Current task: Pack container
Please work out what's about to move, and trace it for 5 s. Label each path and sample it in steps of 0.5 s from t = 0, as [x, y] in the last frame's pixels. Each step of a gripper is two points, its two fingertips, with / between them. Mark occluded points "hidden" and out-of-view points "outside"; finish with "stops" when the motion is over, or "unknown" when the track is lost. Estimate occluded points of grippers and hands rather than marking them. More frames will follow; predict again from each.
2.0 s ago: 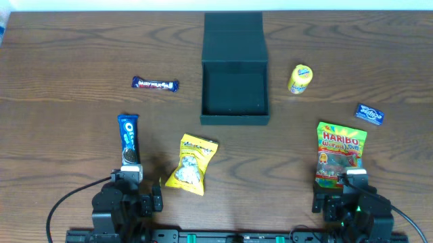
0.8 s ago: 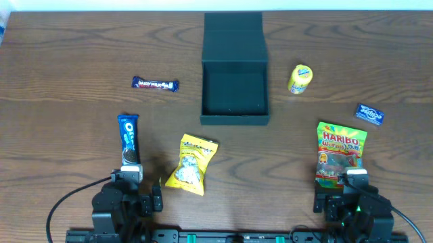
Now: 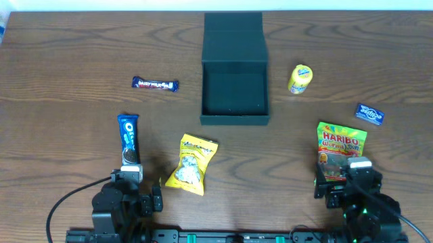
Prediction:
right gripper: [318, 164]/[365, 164] [320, 151]/[360, 153] [322, 144]/[365, 154] [329, 139]/[371, 149] [336, 135]/[378, 144] [334, 135]/[375, 145] [332, 135]/[373, 145] [330, 137]/[369, 147] [331, 145]/[361, 152] [337, 145]/[352, 149] [338, 144]/[349, 148]

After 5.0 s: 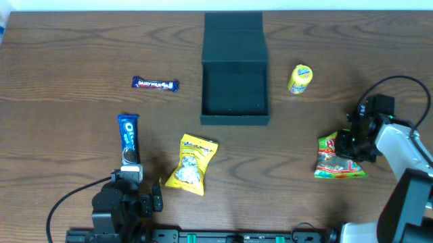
green Haribo candy bag: [340, 155] [340, 153] [314, 136] [289, 118] [254, 96] [241, 88] [243, 89] [245, 91] stops
right gripper: [338, 144]/[349, 148] [337, 143]/[348, 146] [312, 127]/[323, 128] [287, 111]/[299, 109] [251, 88]/[262, 87] [237, 79]/[248, 79] [238, 81]/[249, 80] [240, 82]/[251, 82] [241, 84]/[251, 84] [237, 83]/[257, 84] [243, 86]/[284, 85]

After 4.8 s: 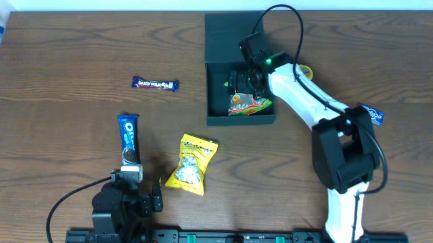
left gripper: [112, 182]/[159, 181] [112, 182]/[159, 181] [112, 182]/[159, 181] [112, 182]/[159, 181] [113, 180]/[160, 179] [124, 161]/[171, 167] [106, 149]/[157, 152] [93, 138]/[145, 138] [99, 125]/[143, 125] [105, 125]/[144, 126] [111, 130]/[147, 131]
right gripper: [231, 83]/[265, 83] [262, 91]/[311, 88] [304, 164]/[359, 164] [305, 168]/[359, 168] stops

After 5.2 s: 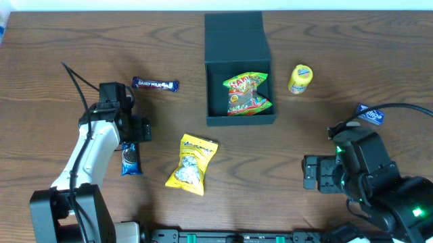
blue Oreo pack: [130, 145] [130, 145] [132, 145] [132, 145] [133, 144] [147, 124] [191, 84] [199, 65] [220, 78] [219, 86] [218, 91]
left gripper: [113, 131]/[149, 132] [116, 134]/[152, 135] [124, 135]/[143, 136] [125, 135]/[141, 136] [127, 133]/[142, 135] [141, 114]/[157, 116] [181, 81]/[199, 84] [189, 61]/[206, 63] [212, 69]/[228, 72] [212, 75]/[228, 77] [212, 80]/[227, 83]

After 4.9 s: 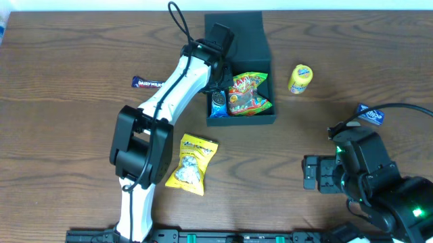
left gripper: [212, 80]/[227, 82] [211, 82]/[226, 84] [209, 82]/[228, 85] [208, 81]/[228, 85] [183, 82]/[207, 88] [184, 131]/[213, 138] [181, 159]/[212, 167] [181, 159]/[214, 167] [181, 159]/[214, 167] [187, 161]/[207, 166] [189, 160]/[206, 164]

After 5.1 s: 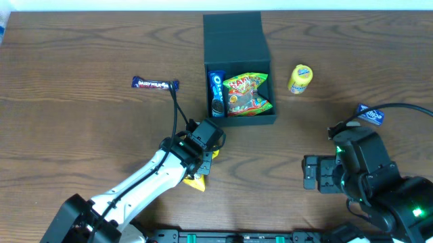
yellow snack bag: [196, 163] [208, 138] [216, 106] [224, 88] [229, 87] [228, 88] stops
left gripper: [189, 159]/[206, 164] [201, 137]/[218, 141] [208, 106]/[225, 110] [218, 87]/[235, 91] [223, 84]/[240, 88] [223, 85]/[239, 89] [222, 85]/[239, 90] [211, 86]/[234, 84] [199, 88]/[229, 78] [179, 86]/[212, 73] [159, 95]/[164, 51]

